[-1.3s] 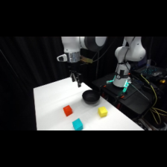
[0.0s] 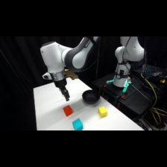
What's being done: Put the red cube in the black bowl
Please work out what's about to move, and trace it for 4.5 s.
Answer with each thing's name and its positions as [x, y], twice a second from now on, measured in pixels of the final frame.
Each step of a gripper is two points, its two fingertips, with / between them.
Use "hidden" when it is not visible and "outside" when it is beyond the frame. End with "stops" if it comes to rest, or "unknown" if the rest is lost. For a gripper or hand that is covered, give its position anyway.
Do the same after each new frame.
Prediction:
red cube: [68, 111] [68, 111] [68, 111] [68, 110] [68, 110] [67, 107] [70, 96] [80, 89] [85, 90] [89, 91]
black robot gripper: [68, 100]/[63, 96] [69, 106]/[65, 102] [69, 111]/[66, 106] [69, 112]/[66, 108] [69, 112]/[66, 108] [68, 109]/[66, 105] [71, 98]/[69, 95] [82, 90]/[79, 87] [86, 91]/[84, 88] [90, 92]/[88, 89]

